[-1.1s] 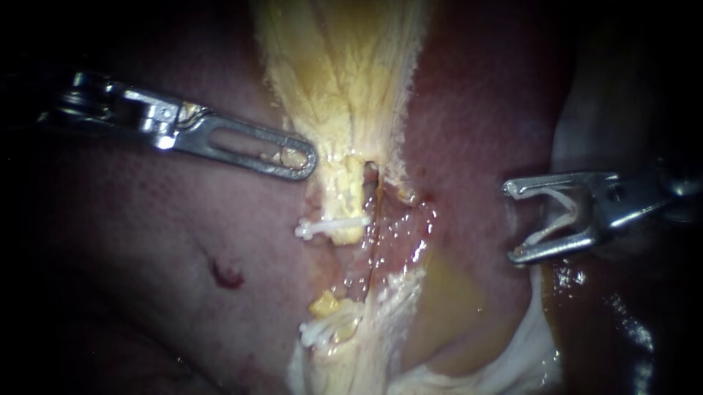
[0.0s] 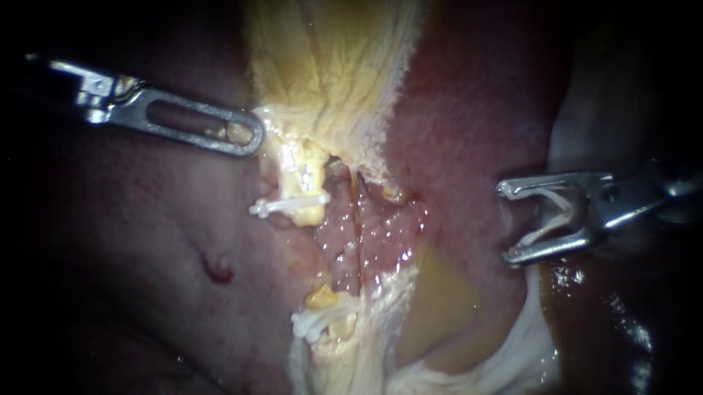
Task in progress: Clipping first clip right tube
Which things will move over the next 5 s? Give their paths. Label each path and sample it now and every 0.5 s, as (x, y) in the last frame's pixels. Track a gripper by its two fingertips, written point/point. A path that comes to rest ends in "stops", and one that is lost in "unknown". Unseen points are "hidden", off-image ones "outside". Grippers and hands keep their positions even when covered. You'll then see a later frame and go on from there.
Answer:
white open surgical clip: (542, 218) (484, 233) (433, 247) (399, 256) (380, 263) (367, 284) (367, 294) stops
right gripper: (499, 188)/(504, 259) (443, 203)/(448, 274) (396, 220)/(397, 286) (366, 232)/(365, 293) (345, 242)/(344, 300) (328, 269)/(333, 325) (323, 280)/(332, 337) (322, 286)/(333, 341) (322, 290)/(332, 338) (322, 295)/(331, 334) (322, 297)/(331, 332)

